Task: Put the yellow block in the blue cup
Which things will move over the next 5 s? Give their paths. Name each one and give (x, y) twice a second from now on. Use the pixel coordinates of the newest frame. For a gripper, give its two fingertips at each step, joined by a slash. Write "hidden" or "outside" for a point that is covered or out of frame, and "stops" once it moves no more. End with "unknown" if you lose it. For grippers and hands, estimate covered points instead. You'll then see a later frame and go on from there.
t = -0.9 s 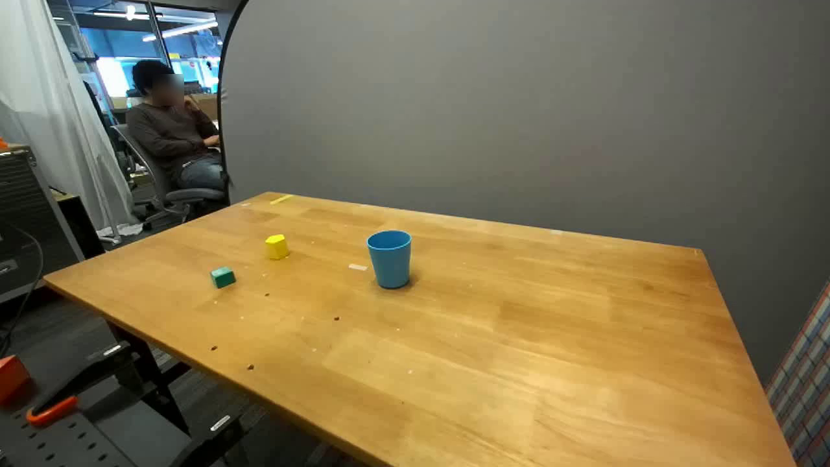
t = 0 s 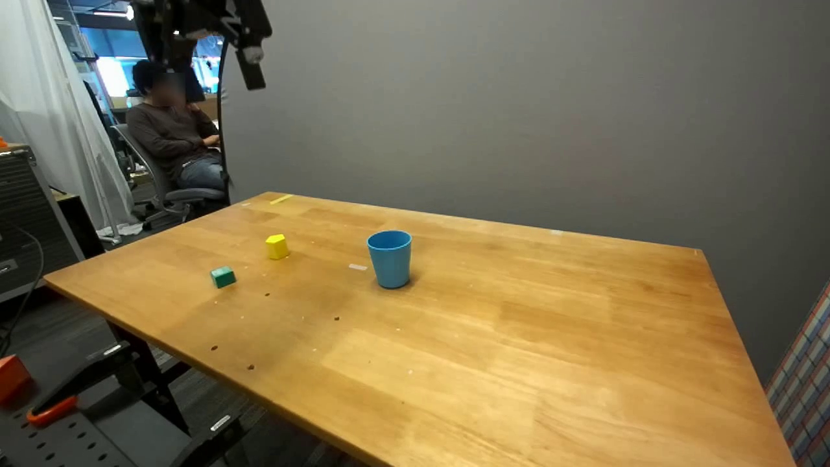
yellow block: (276, 246) (276, 246) (276, 246) (276, 246) (276, 246) (276, 246) (276, 246) (275, 246) (302, 210) (334, 203) (364, 210)
black robot gripper: (197, 100)/(255, 87) (178, 175)/(236, 165) (198, 215)/(252, 209) (221, 225)/(268, 223) (236, 231)/(281, 230) (249, 236)/(293, 234) (254, 245)/(296, 242) (262, 251)/(289, 249) (293, 217)/(315, 211) (325, 209)/(346, 204) (356, 216)/(376, 212)

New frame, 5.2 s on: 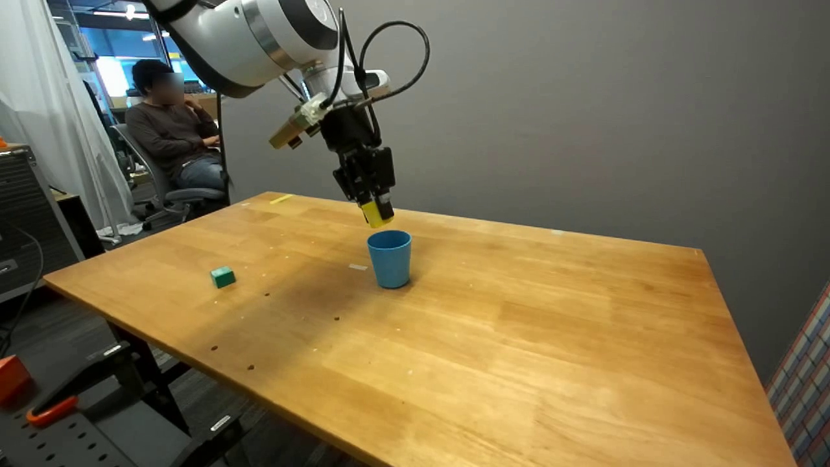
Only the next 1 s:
black robot gripper: (368, 218)/(388, 215) (370, 223)/(392, 223) (372, 228)/(397, 231)

